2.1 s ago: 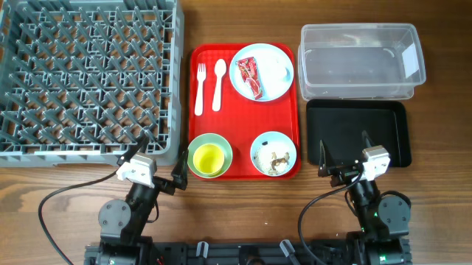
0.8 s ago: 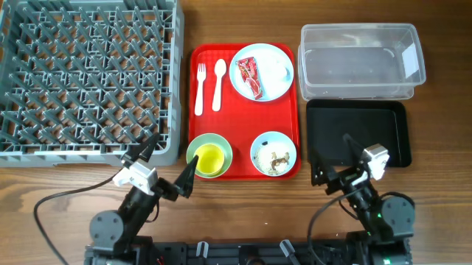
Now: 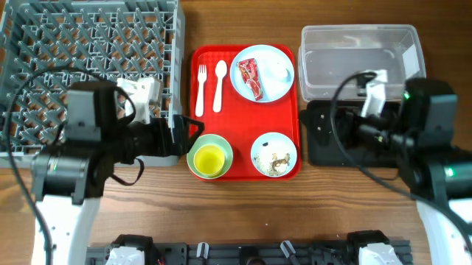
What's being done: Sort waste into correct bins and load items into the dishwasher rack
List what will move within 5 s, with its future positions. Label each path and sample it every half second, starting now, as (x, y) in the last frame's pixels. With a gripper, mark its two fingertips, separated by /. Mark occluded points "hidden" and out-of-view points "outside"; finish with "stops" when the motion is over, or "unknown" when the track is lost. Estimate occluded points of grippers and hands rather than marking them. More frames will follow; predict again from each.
yellow cup: (209, 158) (209, 158) (209, 158) (210, 153) (237, 115) (232, 119) (224, 136) (222, 139) (223, 139) (214, 135) (182, 123)
robot's left gripper: (168, 126)/(201, 127) (170, 155)/(198, 151) (119, 173)/(155, 152) (117, 181)/(154, 158) (144, 140)/(176, 127) (202, 126)/(213, 135) (210, 136)/(209, 149) (211, 138)/(208, 149) (214, 141)/(213, 150) (213, 137)/(216, 144) (148, 135)/(170, 131)
robot's right gripper: (299, 115)/(326, 114) (285, 139)/(307, 139) (210, 157)/(231, 150) (221, 151)/(222, 151) (251, 111)/(252, 111) (241, 109)/(241, 109) (232, 123)/(232, 123) (228, 127)/(228, 126) (228, 127)/(228, 127) (228, 129)/(234, 108) (261, 124)/(278, 123)

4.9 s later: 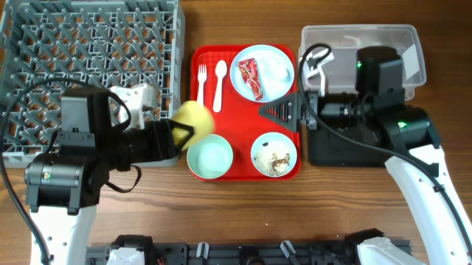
yellow cup: (192, 123) (142, 121) (153, 132) (155, 137) stops
light blue bowl: (274, 154) (274, 154) (274, 154) (274, 154) (274, 154) (274, 154) (277, 153) (289, 148) (321, 137) (338, 133) (350, 122)
rice and food scraps: (274, 159) (274, 159) (274, 159) (274, 159) (274, 159) (274, 159) (277, 158) (289, 153) (319, 143) hidden (356, 146)
robot's left gripper: (168, 133)/(187, 131) (126, 133)/(148, 127) (134, 137)/(160, 129) (126, 136)/(164, 122) (139, 124)/(183, 117) (122, 139)/(169, 136) stops
robot's right gripper: (260, 114)/(275, 111) (258, 145)/(285, 141) (258, 146)/(286, 141) (257, 145)/(286, 140) (275, 141)/(299, 140) (247, 154)/(262, 153) (254, 158)/(255, 158) (266, 145)/(267, 145) (305, 131)/(306, 131) (336, 122)/(336, 123) (347, 115)/(347, 115)

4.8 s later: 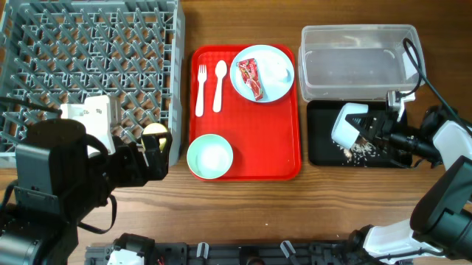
light blue bowl: (350, 125) (350, 118) (349, 119) (339, 127) (276, 149) (268, 150) (263, 150) stops
red wrapper: (250, 77) (250, 77) (250, 77) (250, 77) (250, 77) (250, 77) (250, 77) (249, 78) (247, 80) (244, 82) (242, 84)
light blue plate: (262, 73) (262, 73) (262, 73) (262, 73) (262, 73) (262, 73) (262, 73) (261, 73) (258, 75) (255, 77) (252, 78)
robot's right gripper: (347, 117)/(347, 117) (350, 110)/(350, 110) (349, 111)/(349, 111) (331, 120)/(331, 120) (256, 154)/(256, 154) (238, 155)/(268, 144) (216, 81)/(240, 73) (218, 89)/(236, 82) (225, 97)/(236, 92) (223, 89)/(237, 83) (244, 86)/(250, 84)

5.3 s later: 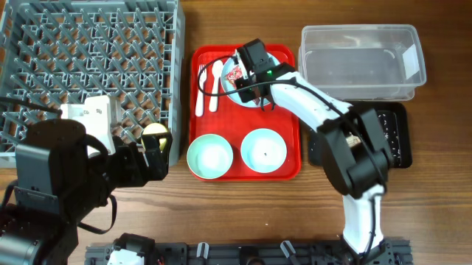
red wrapper: (242, 84) (313, 26) (317, 68) hidden (319, 67) hidden (319, 67) stops
crumpled white napkin: hidden (268, 73) (268, 73) (268, 73) hidden hidden (318, 77) (311, 74) stops
robot's right gripper: (248, 84)/(248, 84) (319, 37)/(319, 37) (317, 59)/(333, 57) (253, 65)/(269, 58) (268, 77)/(269, 77) (301, 41)/(302, 41) (315, 62)/(338, 63) (321, 90)/(359, 86) (324, 118)/(360, 128) (353, 111)/(402, 104) (331, 136)/(369, 134)

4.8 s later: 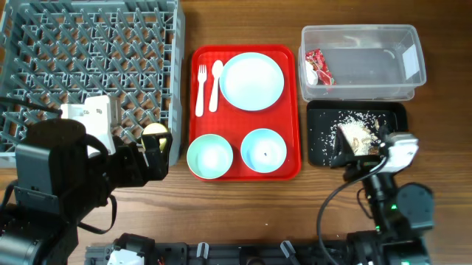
white plastic fork: (200, 89) (200, 89) (200, 89) (200, 89) (200, 89) (200, 89) (199, 89) (198, 89) (187, 86) (167, 77) (156, 72)
robot's left gripper: (122, 139)/(169, 136) (122, 139)/(169, 136) (122, 139)/(169, 136) (143, 116)/(187, 114) (189, 102)/(214, 99) (197, 87)/(210, 86) (198, 91)/(205, 91) (197, 91)/(198, 91) (187, 73)/(187, 73) (145, 69)/(162, 68) (158, 72)/(191, 71)
robot's right gripper: (337, 129)/(379, 126) (330, 135)/(365, 134) stops

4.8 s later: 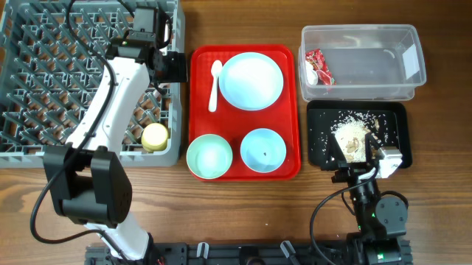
robot's left gripper: (149, 72)/(181, 71) (178, 76)/(185, 76) (176, 99)/(176, 99) (159, 112)/(178, 109) (164, 108)/(173, 107) (169, 96)/(169, 96) (163, 91)/(168, 90) (149, 50)/(164, 47) (148, 69)/(181, 63) (166, 112)/(184, 109) (170, 129)/(178, 128)

